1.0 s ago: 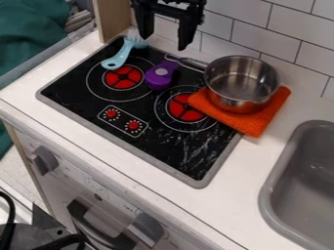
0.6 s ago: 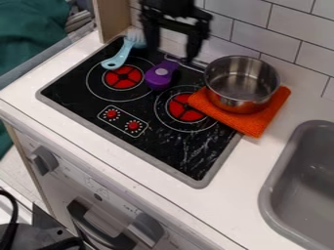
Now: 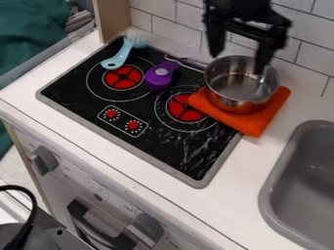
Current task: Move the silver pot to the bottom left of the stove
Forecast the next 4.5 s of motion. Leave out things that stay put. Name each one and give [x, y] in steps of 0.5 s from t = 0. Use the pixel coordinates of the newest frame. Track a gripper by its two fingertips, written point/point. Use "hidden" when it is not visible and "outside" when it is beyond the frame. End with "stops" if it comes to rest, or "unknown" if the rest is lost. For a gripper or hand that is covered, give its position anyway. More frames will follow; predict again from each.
silver pot: [240, 83] [240, 83] [240, 84] [233, 80] [227, 67] [213, 41] [173, 37] [140, 55] [106, 72] [79, 86]
black gripper: [215, 56]/[258, 74] [239, 80]/[281, 95] [238, 91]/[278, 103] [252, 94]/[268, 101] [252, 79]/[260, 84] [243, 46]/[249, 51] [200, 43]/[208, 48] [161, 58]/[171, 65] [121, 73]/[134, 82] [90, 85]/[104, 95]

